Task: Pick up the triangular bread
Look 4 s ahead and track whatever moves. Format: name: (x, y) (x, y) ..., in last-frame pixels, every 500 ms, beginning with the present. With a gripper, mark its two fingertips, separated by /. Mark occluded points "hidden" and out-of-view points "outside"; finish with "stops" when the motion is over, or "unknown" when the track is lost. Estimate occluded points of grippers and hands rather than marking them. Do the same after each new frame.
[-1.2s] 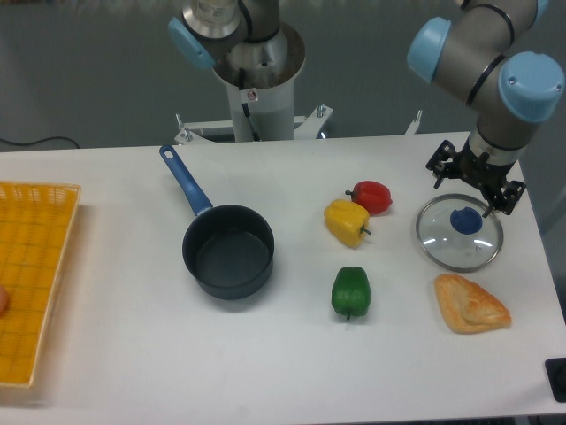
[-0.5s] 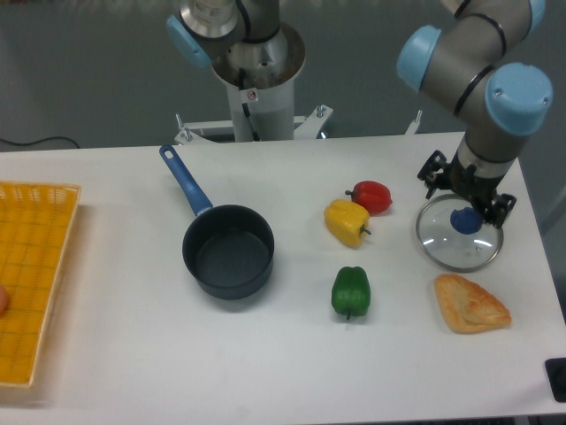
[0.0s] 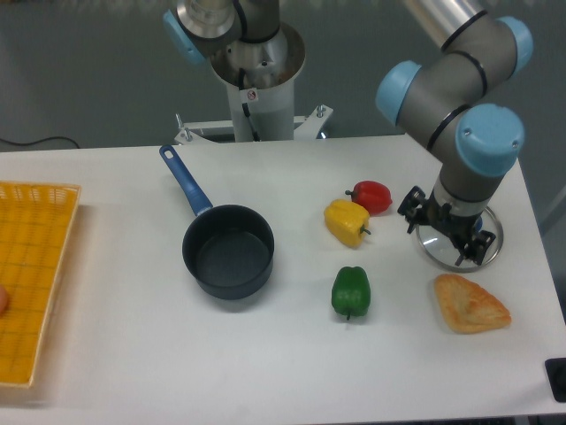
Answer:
triangular bread: (470, 305) (470, 305) (470, 305) (470, 305) (470, 305) (470, 305) (470, 305) (469, 302) (456, 286)
gripper: (456, 260)/(412, 231) (460, 293)/(413, 267) (498, 301)/(452, 274) (501, 311)/(455, 285) (490, 319)/(446, 292) (494, 315)/(453, 287) (481, 310)/(460, 295) (470, 300)/(470, 300) (461, 286)/(461, 286)

